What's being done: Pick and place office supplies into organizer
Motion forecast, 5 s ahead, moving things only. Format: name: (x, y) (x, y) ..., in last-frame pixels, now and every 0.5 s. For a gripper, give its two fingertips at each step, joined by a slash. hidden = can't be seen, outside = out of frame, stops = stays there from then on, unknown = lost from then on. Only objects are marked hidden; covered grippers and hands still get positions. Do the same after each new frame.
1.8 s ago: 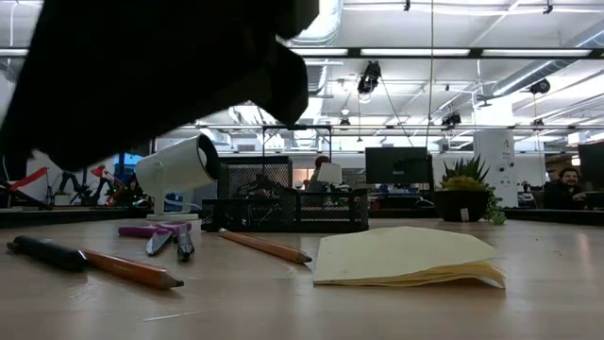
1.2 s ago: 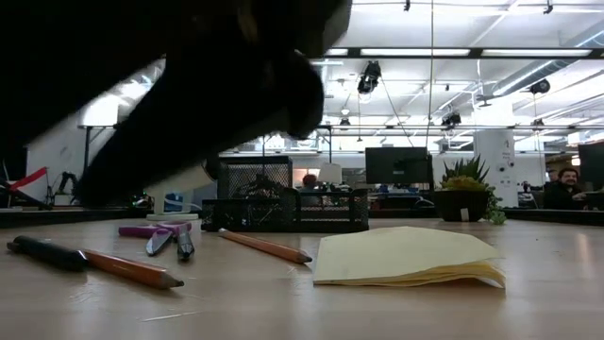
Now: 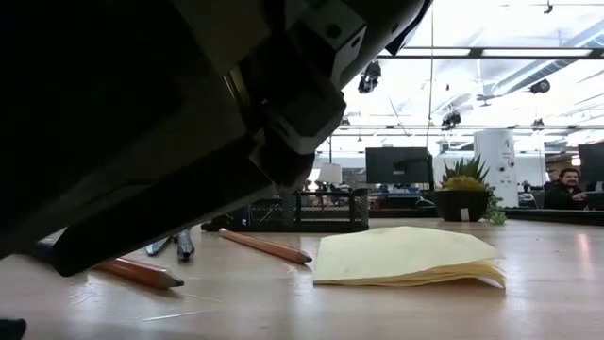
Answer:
black pen: (8, 330) (23, 321) (22, 322) (37, 310) (45, 301) (47, 301) (28, 260) (15, 239) (33, 216) (84, 193) (181, 148)
robot's right gripper: outside/(48, 271) outside/(44, 283) outside/(56, 291) outside/(56, 288) outside/(60, 284) outside/(61, 281) outside/(109, 270) (42, 259)/(126, 245) (73, 258)/(103, 253) (128, 201)/(138, 201) (293, 100)/(296, 101)

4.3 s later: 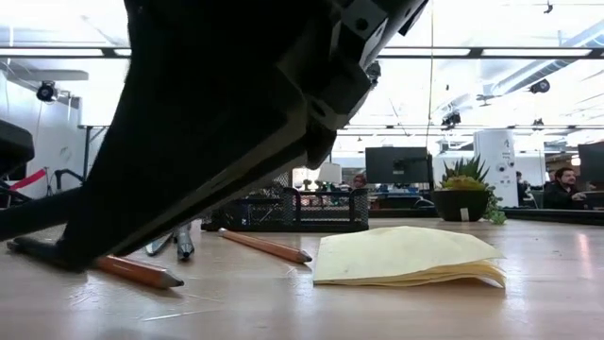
black pen: (45, 212) (142, 166) (240, 121) (276, 118) (273, 143) (269, 168) (268, 179) (267, 180) (266, 181) hidden hidden
orange pencil: (267, 246) (267, 246) (267, 246) (267, 246) (267, 246) (267, 246) (267, 246) (267, 246) (267, 246) (269, 246) (281, 241)
robot's left gripper: outside outside outside outside outside outside (75, 6)/(75, 6) (66, 18)/(66, 18) (62, 24)/(62, 24) (68, 32)/(68, 32) (81, 38)/(81, 38)
robot's right gripper: (91, 243)/(104, 241) (226, 143)/(231, 143) (305, 69)/(309, 71) (304, 115)/(307, 116) (306, 125)/(308, 127) (296, 125)/(303, 129) (296, 115)/(308, 126) (251, 213)/(281, 217) (232, 238)/(261, 240) (244, 249)/(260, 247) (256, 253)/(260, 252)

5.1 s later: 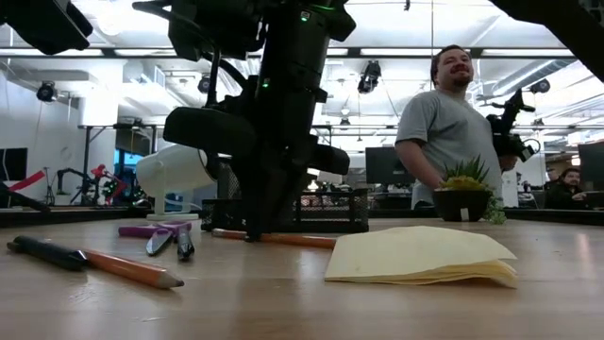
yellow sticky note pad: (420, 257) (420, 257) (420, 257) (420, 257) (423, 259) (426, 262) (477, 271) (539, 268) (562, 265) stops
robot's left gripper: (81, 39)/(81, 39) (84, 40)/(84, 40) (84, 40)/(84, 40) (80, 66)/(80, 66) (78, 70)/(78, 70) (79, 70)/(79, 70) (81, 70)/(81, 70) (81, 70)/(81, 70) (81, 70)/(81, 70) (82, 64)/(82, 64) (83, 60)/(83, 60)
robot's right gripper: (255, 250)/(257, 250) (235, 219)/(235, 219) (255, 176)/(255, 176) (336, 200)/(336, 200) (356, 210)/(356, 209) (416, 231)/(416, 231) (491, 280)/(491, 279) outside outside outside outside

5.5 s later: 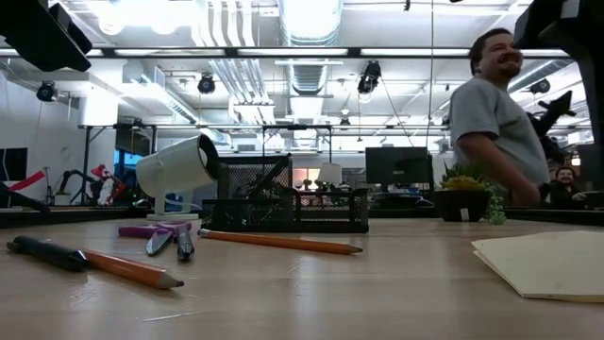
robot's left gripper: (83, 60)/(83, 60) (83, 60)/(83, 60) (83, 60)/(83, 60) (70, 59)/(70, 59) (87, 73)/(87, 73) (90, 95)/(90, 95) (92, 101)/(92, 101) (97, 100)/(97, 100) stops
robot's right gripper: outside outside (602, 232)/(516, 205) (446, 219)/(433, 206) (382, 249)/(383, 246) (350, 244)/(350, 244) (352, 237)/(352, 237) (354, 222)/(354, 222) (355, 245)/(355, 245) (352, 231)/(352, 231) (358, 250)/(358, 249)

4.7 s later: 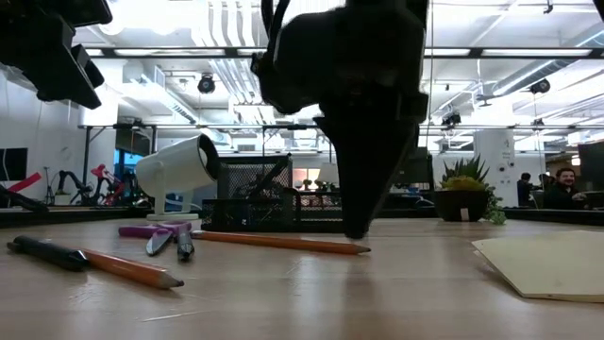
orange pencil: (281, 243) (282, 233) (282, 234) (286, 236) (300, 238) (311, 239) stops
robot's left gripper: (96, 99)/(96, 99) (95, 95)/(95, 95) (104, 80)/(104, 80) (139, 81)/(128, 73) (186, 111)/(166, 105) (189, 106)/(168, 97) (187, 103)/(166, 94) (187, 106)/(166, 95) (195, 109)/(176, 98) (190, 116)/(171, 103) (177, 128)/(157, 115)
robot's right gripper: (353, 237)/(353, 237) (361, 253)/(361, 253) (359, 254)/(360, 254) (356, 255)/(356, 255) (355, 254)/(356, 254) (374, 212)/(374, 212) (399, 232)/(399, 232) (384, 228)/(384, 228) (395, 223)/(395, 223) (403, 222)/(403, 222) (377, 206)/(377, 206)

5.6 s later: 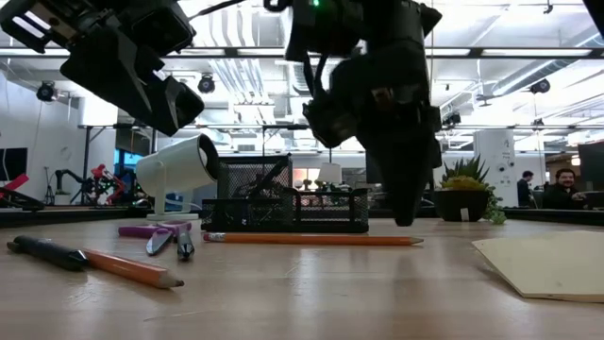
orange pencil: (311, 239) (305, 240) (305, 240) (327, 222) (330, 219) (329, 219) (327, 220) (324, 189) (321, 158) (317, 127) (278, 94)
robot's left gripper: (177, 129)/(156, 116) (178, 127)/(157, 115) (183, 124)/(162, 112) (183, 124)/(163, 111) (217, 118)/(199, 112) (276, 172)/(263, 176) (283, 204)/(271, 212) (283, 210)/(272, 218) (273, 216)/(272, 217) (264, 126)/(263, 126) (225, 92)/(224, 92)
robot's right gripper: (404, 227)/(404, 227) (411, 238)/(411, 238) (409, 216)/(409, 216) (409, 245)/(409, 245) (404, 249)/(404, 249) (405, 251)/(405, 251) (409, 253)/(409, 253) (410, 253)/(410, 253) (409, 249)/(409, 249) (453, 192)/(453, 192) (461, 183)/(461, 183)

